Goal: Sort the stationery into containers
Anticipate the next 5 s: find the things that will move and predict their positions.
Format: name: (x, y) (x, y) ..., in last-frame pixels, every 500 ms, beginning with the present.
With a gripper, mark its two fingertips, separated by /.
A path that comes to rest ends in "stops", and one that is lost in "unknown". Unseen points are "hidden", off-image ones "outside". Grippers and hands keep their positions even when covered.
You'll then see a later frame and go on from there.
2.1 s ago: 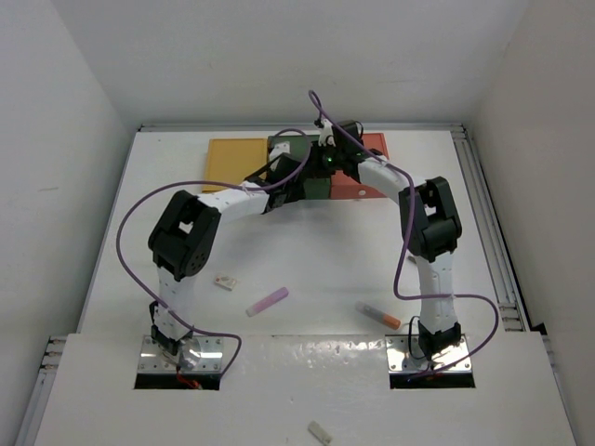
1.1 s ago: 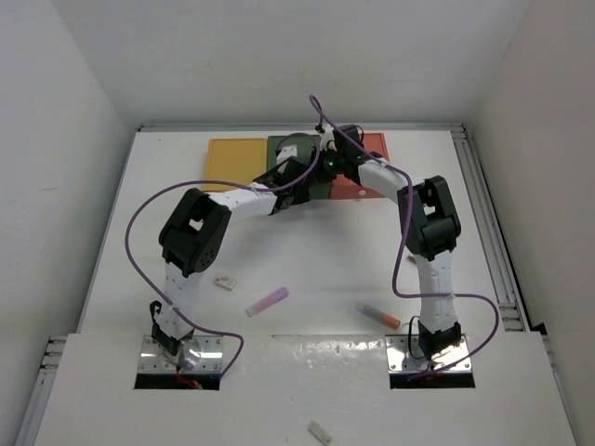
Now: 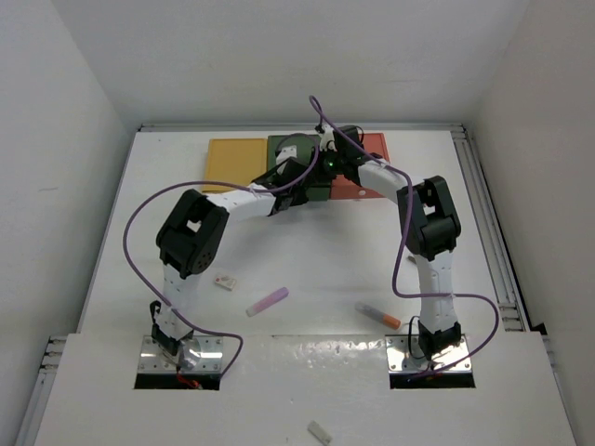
green drawer: (298, 175) (297, 192) (297, 207) (297, 212) stops
robot's left gripper: (297, 197)/(303, 196) (296, 216)/(303, 215) (295, 232)/(301, 232) (293, 242)/(313, 242) (285, 213)/(312, 220) (234, 211)/(248, 237) (218, 253)/(212, 280) (223, 266)/(214, 290) (231, 279)/(225, 292) (241, 244)/(239, 254) (280, 191)/(280, 201)
robot's right gripper: (303, 180)/(303, 180) (302, 178)/(302, 178) (302, 177)/(302, 177) (301, 176)/(302, 176) (303, 161)/(313, 159) (360, 200)/(373, 192) (397, 244)/(416, 236) (417, 253)/(437, 246) (424, 258)/(444, 253) (429, 259)/(449, 254) (428, 261)/(445, 256)

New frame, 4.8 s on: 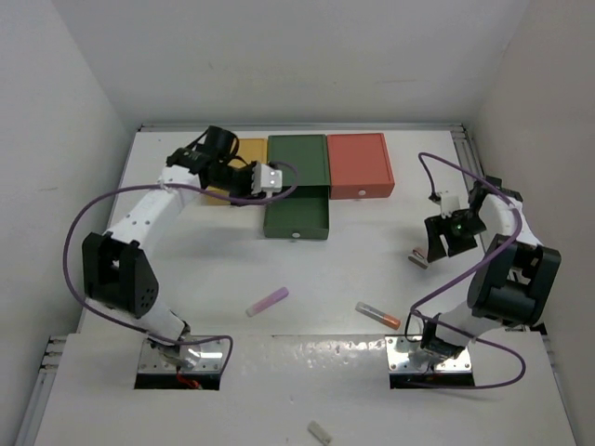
pink mini stapler: (420, 257) (420, 257) (420, 257) (420, 257) (420, 257) (420, 257) (408, 248) (390, 235) (363, 224) (339, 228) (330, 229)
robot's left gripper: (264, 193)/(263, 204) (294, 201)/(295, 209) (298, 204)/(299, 212) (292, 204)/(293, 213) (295, 194)/(298, 216) (301, 186)/(304, 208) (297, 177)/(304, 196) (300, 192)/(308, 201) (315, 217)/(324, 219) (325, 226)/(334, 229) (329, 227)/(339, 231)
robot's right gripper: (429, 260)/(446, 256) (428, 264)/(444, 260) (425, 267)/(441, 263) (425, 267)/(441, 263) (423, 267)/(438, 263) (417, 266)/(432, 258) (420, 267)/(427, 262) (403, 247)/(409, 240) (368, 234)/(372, 224) (353, 236)/(355, 224) (348, 239)/(350, 227)

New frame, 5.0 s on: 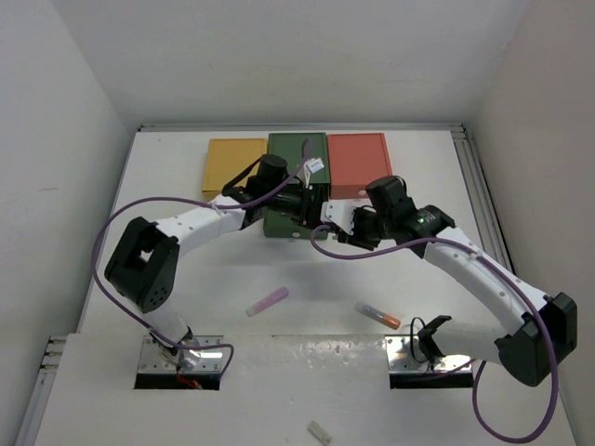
pink mini stapler: (330, 229) (326, 231) (321, 228) (304, 205) (296, 195) (306, 208) (310, 208) stops
robot's left gripper: (330, 227)/(339, 230) (335, 230)/(342, 232) (341, 236)/(344, 237) (297, 193)/(301, 196) (289, 189)/(295, 193) (301, 205)/(307, 209) (308, 197)/(315, 200) (308, 199)/(324, 208) (308, 160)/(311, 161) (283, 238)/(283, 238) (281, 251)/(281, 251)
robot's right gripper: (348, 239)/(350, 227) (347, 243)/(348, 231) (346, 244)/(347, 231) (350, 234)/(359, 210) (354, 219)/(368, 200) (359, 214)/(373, 196) (359, 218)/(374, 201) (359, 210)/(374, 195) (361, 162)/(370, 159) (317, 149)/(318, 149) (296, 169)/(297, 169)

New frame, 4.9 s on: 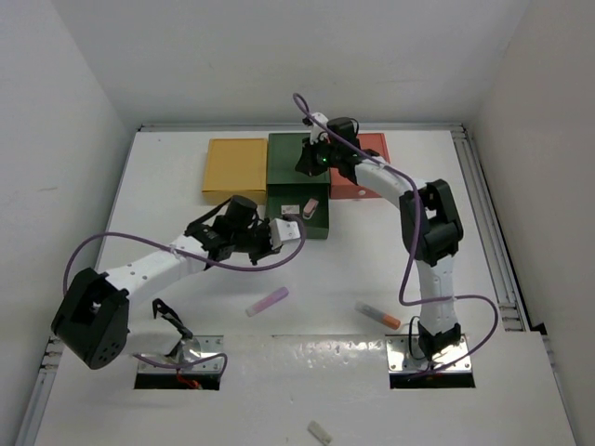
green drawer: (297, 212) (297, 212) (297, 212) (299, 197) (299, 185) (298, 177) (298, 173) stops
robot's left gripper: (280, 251)/(280, 251) (287, 251)/(287, 251) (290, 251)/(290, 251) (300, 225)/(300, 225) (297, 210)/(297, 210) (295, 202)/(295, 202) (295, 196)/(295, 196) (295, 193)/(295, 195) (299, 180)/(301, 189) (289, 147)/(304, 163) (341, 150)/(353, 162)
robot's right gripper: (297, 168)/(298, 167) (301, 174)/(302, 174) (300, 177)/(301, 177) (301, 178)/(301, 178) (301, 179)/(301, 179) (301, 180)/(302, 180) (301, 180)/(302, 180) (301, 180)/(302, 179) (307, 163)/(310, 163) (376, 158)/(378, 158) (374, 202)/(379, 203)

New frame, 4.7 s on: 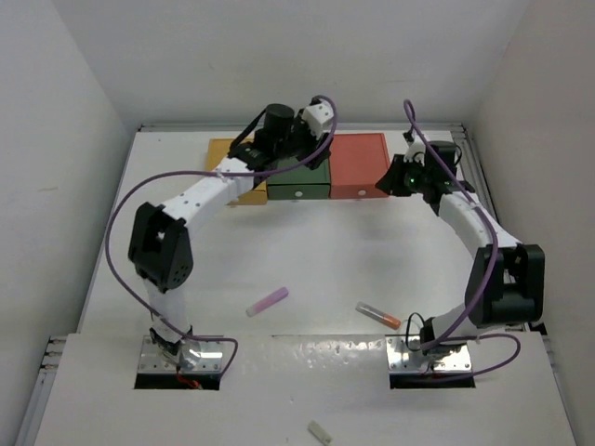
robot's left gripper: (318, 139)/(331, 153) (340, 159)/(352, 170) (338, 163)/(350, 174) (335, 162)/(347, 172) (334, 166)/(346, 176) stops
robot's right gripper: (378, 184)/(381, 184) (366, 199)/(375, 204) (356, 189)/(366, 194) (354, 190)/(364, 195) (357, 190)/(365, 194) (361, 191)/(366, 193) (359, 196)/(367, 200) (359, 195)/(369, 199) (360, 186)/(369, 189) stops

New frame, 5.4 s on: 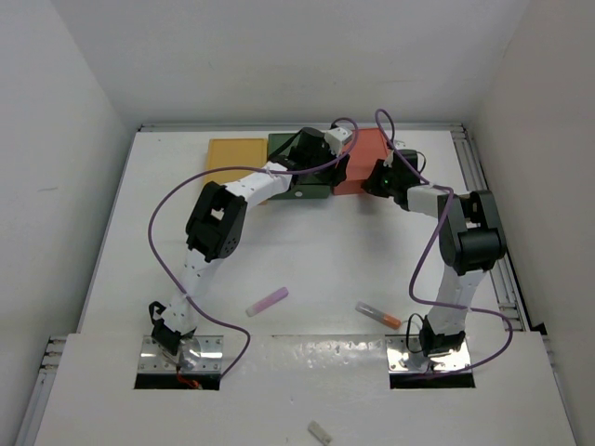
red drawer: (362, 166) (362, 166) (362, 166) (362, 166) (362, 168) (365, 182) (366, 198) stops
robot's left gripper: (334, 168)/(346, 178) (334, 168)/(346, 178) (334, 168)/(346, 178) (334, 168)/(346, 178) (334, 168)/(346, 178) (334, 168)/(346, 177) (333, 168)/(346, 178) (332, 163)/(346, 176) (283, 170)/(299, 188) (248, 217)/(264, 233) (242, 208)/(260, 222)
robot's right gripper: (364, 186)/(367, 187) (361, 186)/(369, 187) (360, 188)/(369, 190) (362, 188)/(367, 189) (362, 189)/(367, 190) (364, 205)/(369, 206) (364, 225)/(368, 226) (356, 221)/(369, 222) (371, 265)/(381, 257) (372, 309)/(380, 294) (373, 318)/(379, 303)

